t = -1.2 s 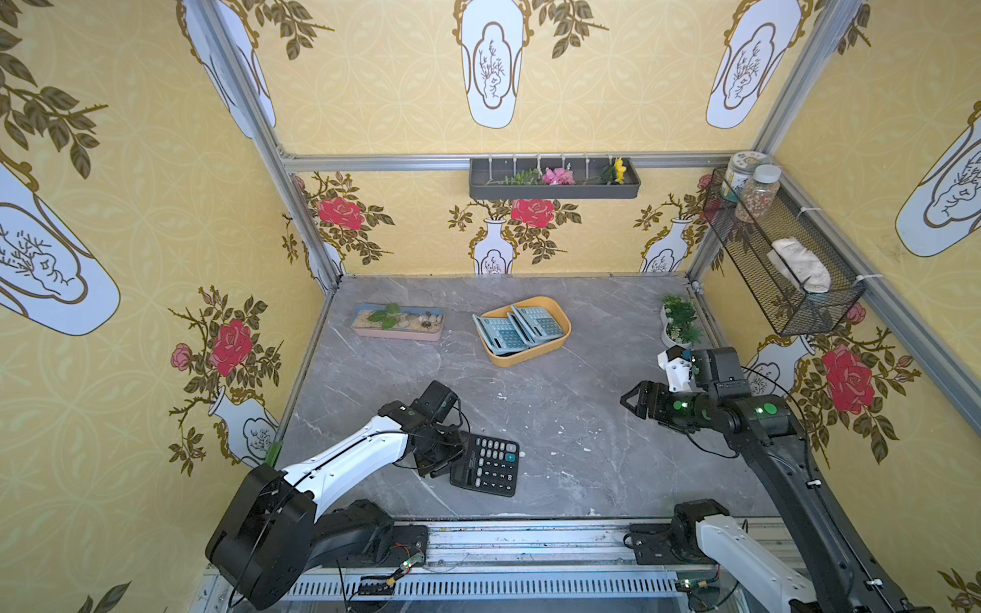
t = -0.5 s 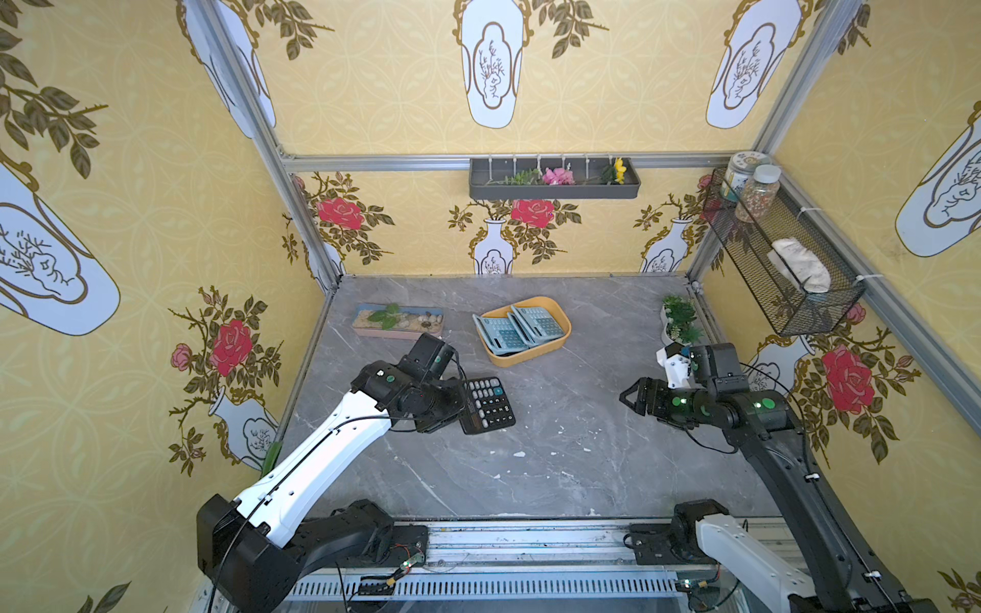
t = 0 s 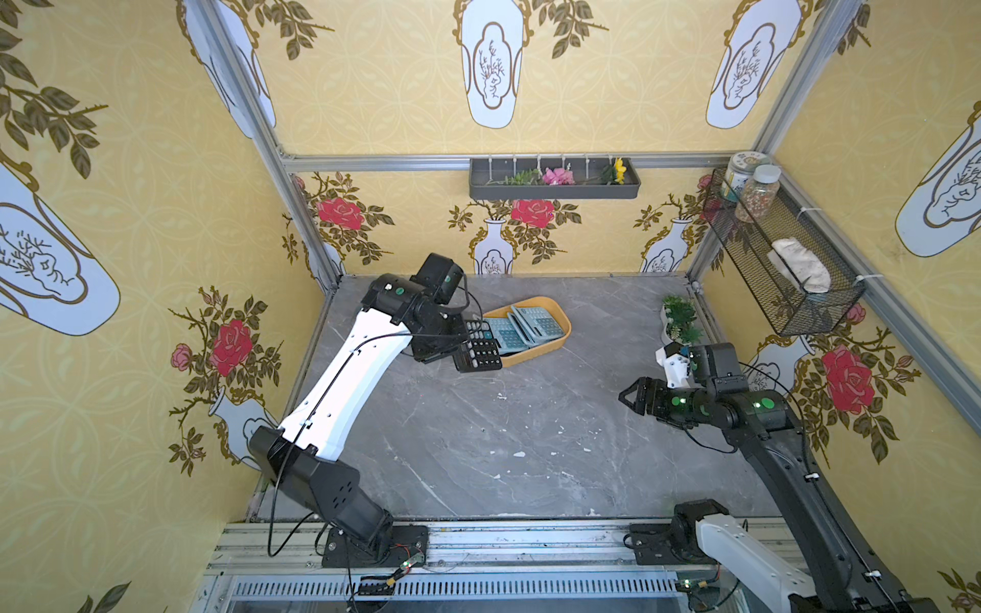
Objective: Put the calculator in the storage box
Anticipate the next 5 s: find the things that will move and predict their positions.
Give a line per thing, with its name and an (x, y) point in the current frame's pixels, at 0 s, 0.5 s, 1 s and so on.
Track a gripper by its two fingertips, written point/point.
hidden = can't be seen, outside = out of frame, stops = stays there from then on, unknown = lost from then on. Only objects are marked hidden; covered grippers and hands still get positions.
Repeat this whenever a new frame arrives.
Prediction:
black calculator: (475, 346) (490, 335) (497, 330) stops
left gripper: (466, 336)/(461, 348) (484, 319)/(475, 330) (494, 311)/(483, 322) (496, 314)/(484, 325) (499, 316)/(484, 329) (486, 309)/(474, 321) (450, 326)/(415, 341) (412, 350)/(362, 369) (392, 346)/(345, 373) (393, 361)/(346, 386) (388, 362)/(340, 387)
right gripper: (618, 397)/(625, 406) (617, 396)/(624, 405) (616, 397)/(624, 406) (616, 398)/(623, 407) (615, 398)/(622, 408) (616, 397)/(623, 406) (619, 388)/(624, 406) (628, 382)/(628, 408) (629, 376)/(626, 402) stops

